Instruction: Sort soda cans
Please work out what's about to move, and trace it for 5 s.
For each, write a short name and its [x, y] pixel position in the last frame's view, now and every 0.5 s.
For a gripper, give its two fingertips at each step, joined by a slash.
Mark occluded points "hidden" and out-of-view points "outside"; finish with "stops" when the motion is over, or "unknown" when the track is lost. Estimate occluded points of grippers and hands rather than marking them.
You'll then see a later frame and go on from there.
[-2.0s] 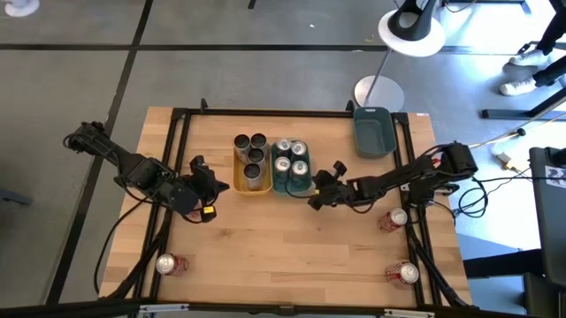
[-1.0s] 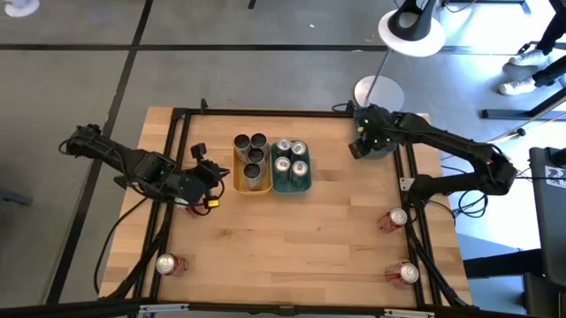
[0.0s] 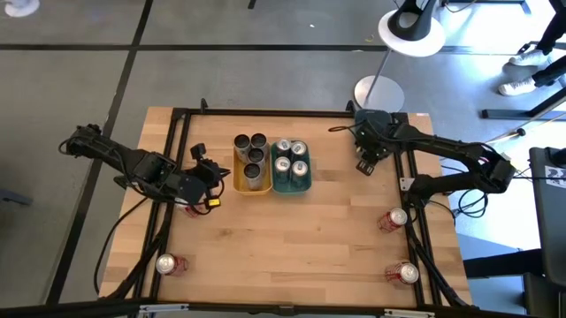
dark gray-green plastic tray: [374, 133] [363, 149] [340, 163] [330, 167] stops
robot's right gripper: [365, 159]/[368, 155] [350, 167]/[350, 167] [330, 191]/[330, 191] [320, 196]/[320, 194] [324, 191]/[325, 183] [350, 207]/[352, 199] [374, 216]/[378, 207] [374, 221]/[380, 212] [384, 229]/[396, 208] [385, 228]/[392, 208] [393, 220]/[402, 203]

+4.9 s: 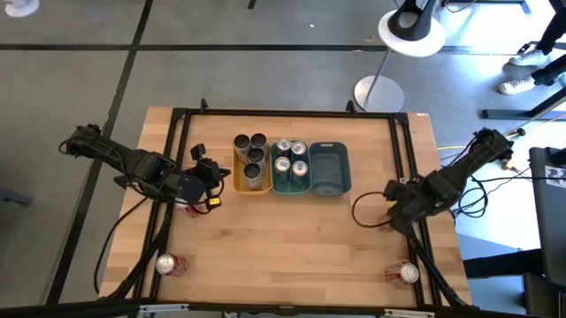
red soda can: [392, 220] [392, 220] [391, 220] [385, 218] [359, 185] [341, 158] hidden hidden hidden [338, 151] [338, 151]
robot's left gripper: [231, 171]/[231, 172] [231, 171]/[231, 172] [231, 171]/[231, 172] [231, 171]/[231, 172] [231, 171]/[231, 172] [231, 171]/[231, 172] [231, 171]/[231, 172] [231, 171]/[231, 172] [231, 171]/[231, 172] [231, 167]/[232, 170] [209, 174]/[215, 191]
robot's right gripper: [394, 219]/[402, 201] [392, 224]/[402, 209] [388, 228]/[398, 214] [383, 226]/[392, 214] [362, 196]/[373, 186] [340, 166]/[352, 156] [335, 157]/[348, 149] [331, 159]/[345, 148] [331, 157]/[346, 142] [321, 184]/[334, 164] [315, 202]/[328, 182]

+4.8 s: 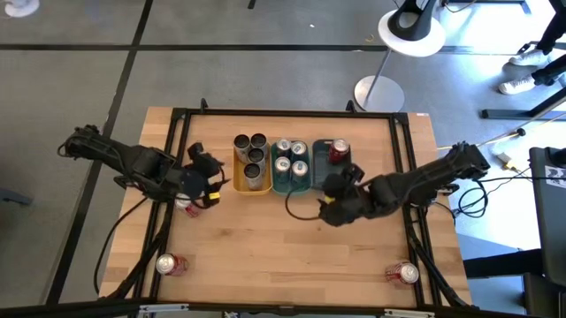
red soda can: [187, 206] hidden hidden hidden hidden hidden [213, 211] [217, 210] hidden hidden hidden
robot's left gripper: [226, 163]/[231, 178] [191, 175]/[199, 193] [184, 190]/[192, 208] [182, 194]/[188, 212] [182, 196]/[185, 214] [184, 194]/[188, 211] [210, 203]/[211, 220] [212, 202]/[215, 218] [217, 201]/[220, 220] [223, 204]/[225, 221] [236, 200]/[238, 217]
robot's right gripper: [318, 198]/[332, 178] [311, 202]/[324, 183] [311, 201]/[324, 182] [311, 201]/[324, 182] [310, 201]/[323, 181] [310, 201]/[323, 181] [310, 201]/[323, 181] [310, 200]/[323, 181] [310, 200]/[323, 181] [310, 200]/[323, 181] [315, 215]/[327, 194]

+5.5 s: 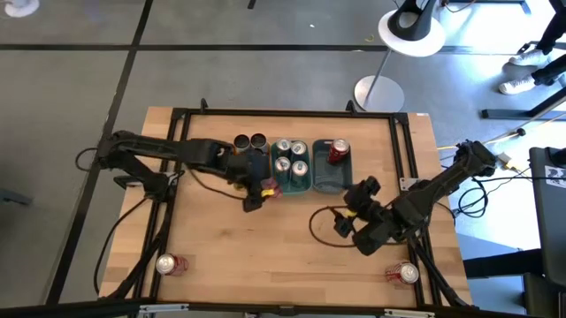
red soda can: [269, 188] [300, 173] [322, 166] [325, 164] stops
robot's left gripper: [264, 178]/[267, 196] [296, 162]/[297, 181] [317, 155]/[319, 174] [318, 150]/[320, 168] [318, 148]/[322, 164] [317, 149]/[320, 165] [318, 146]/[320, 165] [320, 144]/[322, 163] [297, 135]/[299, 158] [248, 150]/[254, 171] [231, 152]/[237, 173]
robot's right gripper: [327, 208]/[342, 188] [339, 190]/[355, 170] [338, 189]/[356, 174] [334, 190]/[352, 175] [331, 191]/[349, 176] [330, 192]/[348, 178] [330, 193]/[348, 178] [330, 194]/[348, 179] [326, 207]/[342, 192] [319, 186]/[337, 172] [334, 185]/[339, 181]

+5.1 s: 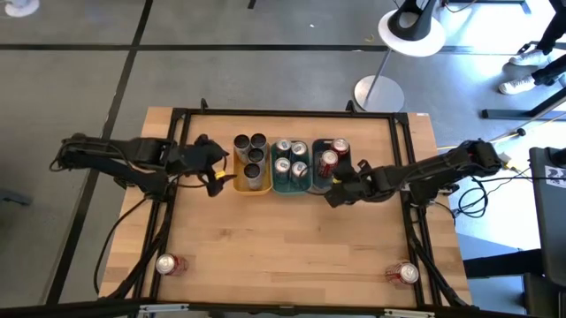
red soda can: [328, 163] [328, 163] [328, 163] [327, 163] [328, 157] [325, 152] [323, 147] [322, 144] [323, 145] [324, 149] [325, 150]
robot's left gripper: [230, 154]/[236, 175] [229, 161]/[235, 181] [232, 161]/[237, 181] [232, 161]/[238, 181] [232, 161]/[238, 181] [233, 161]/[238, 181] [233, 160]/[238, 182] [233, 160]/[238, 182] [233, 161]/[238, 182] [233, 181]/[233, 204] [236, 179]/[235, 202]
robot's right gripper: [334, 181]/[336, 179] [336, 182]/[336, 182] [334, 181]/[334, 181] [327, 173]/[327, 173] [323, 167]/[323, 167] [336, 168]/[336, 168] [327, 156]/[327, 156] [324, 164]/[324, 164] [321, 160]/[321, 160] [305, 178]/[305, 177] [302, 187]/[302, 187]

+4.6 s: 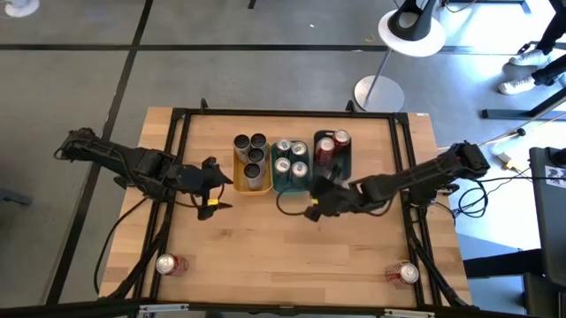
red soda can: [172, 265] [172, 265] [172, 265] [172, 265] [172, 265] [172, 265] [186, 253] [221, 224] [256, 203] [269, 210] [272, 222]
robot's left gripper: [233, 183]/[233, 205] [238, 182]/[235, 205] [209, 217]/[203, 238] [189, 236]/[184, 257] [171, 250]/[167, 272] [170, 253]/[167, 276] [176, 244]/[176, 263] [207, 218]/[207, 238] [250, 194]/[249, 214] [272, 202]/[270, 222] [276, 217]/[276, 235]
robot's right gripper: [303, 183]/[303, 182] [302, 187]/[302, 187] [303, 192]/[303, 192] [303, 191]/[303, 191] [303, 192]/[303, 191] [303, 191]/[303, 191] [303, 194]/[303, 194] [293, 197]/[295, 194] [281, 218]/[284, 208] [274, 221]/[276, 213] [302, 232]/[304, 224]

